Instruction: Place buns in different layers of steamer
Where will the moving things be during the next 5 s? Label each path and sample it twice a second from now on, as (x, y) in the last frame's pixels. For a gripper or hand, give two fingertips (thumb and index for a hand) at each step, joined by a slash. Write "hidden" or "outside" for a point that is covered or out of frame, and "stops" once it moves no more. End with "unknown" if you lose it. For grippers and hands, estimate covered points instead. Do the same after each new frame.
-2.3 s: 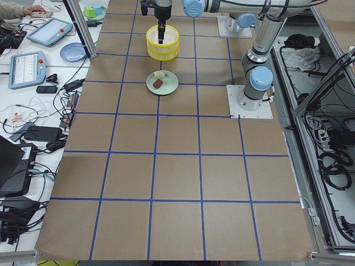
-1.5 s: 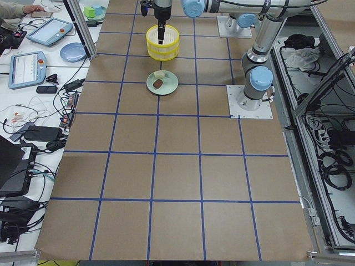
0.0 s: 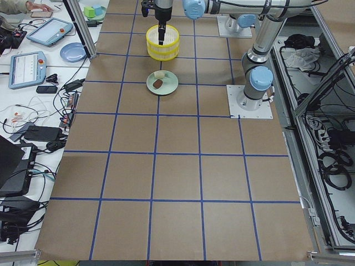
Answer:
white bun: (159, 74) (159, 74) (159, 74) (159, 74) (159, 74) (159, 74) (159, 74) (159, 75) (159, 75) (153, 76) (148, 69)
robot's left gripper: (161, 45)/(162, 34) (159, 57)/(159, 46) (157, 71)/(155, 60) (160, 76)/(156, 66) (162, 73)/(158, 64) (160, 73)/(157, 63) (160, 77)/(157, 68) (160, 78)/(158, 71) (159, 77)/(159, 76) (154, 77)/(154, 76) (147, 70)/(147, 69)

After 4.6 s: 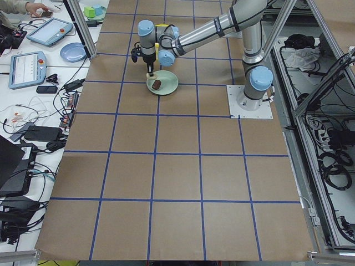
white bun: (151, 76) (147, 66) (147, 60) (149, 56) (150, 56) (150, 57) (151, 57) (151, 57) (152, 54) (153, 49) (153, 44)
yellow steamer layer: (163, 39) (163, 39) (163, 39) (163, 39) (163, 39) (163, 39) (161, 38) (158, 38) (160, 31) (164, 20) (167, 10)
human hand: (41, 16)/(49, 11) (41, 14)/(50, 9) (29, 16)/(37, 12) (7, 20)/(13, 17) (5, 20)/(12, 18) (6, 19)/(12, 18) (6, 19)/(12, 18) (6, 19)/(12, 18) (13, 18)/(21, 15) (25, 17)/(33, 12) (37, 16)/(46, 9)
robot's left gripper: (152, 77)/(152, 76) (145, 66)/(145, 65) (146, 58)/(146, 57) (150, 57)/(150, 56) (150, 57)/(150, 57) (151, 58)/(151, 57) (151, 58)/(151, 57) (151, 58)/(151, 58) (152, 59)/(152, 58) (152, 58)/(151, 57) (153, 45)/(153, 45)
robot's right gripper: outside outside outside outside outside (158, 23)/(158, 15) (156, 32)/(157, 25) (160, 31)/(160, 29) (163, 20)/(163, 20) (168, 0)/outside outside

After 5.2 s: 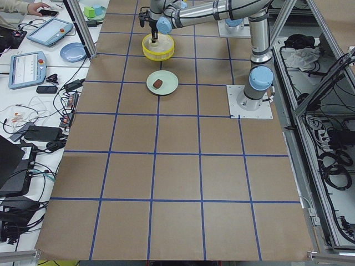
white bun: (154, 42) (156, 43) (158, 43) (160, 44) (161, 44) (161, 44) hidden hidden hidden hidden hidden
yellow steamer layer: (169, 6) (170, 3) (172, 1) (172, 0) (172, 0) (172, 0) (170, 1) (169, 2) (166, 8) (162, 21) (158, 34)
robot's left gripper: (154, 41)/(154, 40) (156, 40)/(156, 40) (158, 44)/(158, 36) (160, 46)/(160, 35) (160, 45)/(160, 34) (156, 44)/(157, 33) (154, 55)/(155, 45) (157, 74)/(158, 64) (156, 82)/(157, 72) (158, 85)/(158, 75) (158, 86)/(158, 79)
robot's right gripper: outside outside outside outside outside outside outside outside outside (164, 17)/(164, 17) (162, 27)/(162, 26)

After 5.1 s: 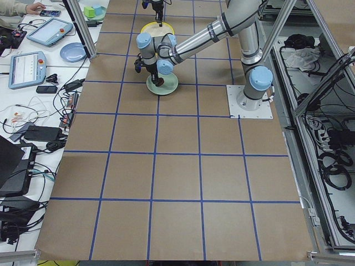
brown bun: (159, 82) (158, 81) (156, 79) (153, 74) (152, 70) (151, 66) (153, 55) (155, 42) (158, 35) (160, 34) (162, 35)
robot's left gripper: (158, 86)/(158, 80) (158, 85)/(158, 82) (156, 81)/(156, 80) (152, 75)/(152, 75) (150, 71)/(150, 70) (150, 66)/(150, 65) (149, 52)/(149, 51) (153, 42)/(153, 42) (157, 36)/(156, 35) stops
robot's right gripper: (161, 27)/(162, 27) (161, 30)/(161, 29) (161, 30)/(161, 29) (160, 29)/(160, 28) (161, 29)/(161, 28) (160, 24)/(161, 18) (167, 5)/outside outside outside outside outside

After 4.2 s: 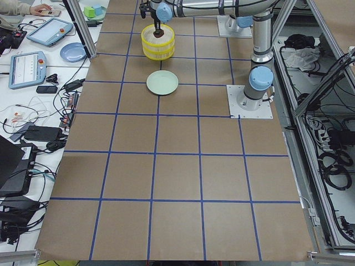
robot's left gripper: (157, 35)/(157, 35) (158, 34)/(158, 33) (159, 37)/(159, 31) (158, 37)/(158, 26) (155, 40)/(156, 29) (152, 44)/(153, 33) (162, 37)/(163, 25) (171, 36)/(171, 25) (171, 40)/(170, 28) (175, 43)/(174, 32) (176, 43)/(175, 32)

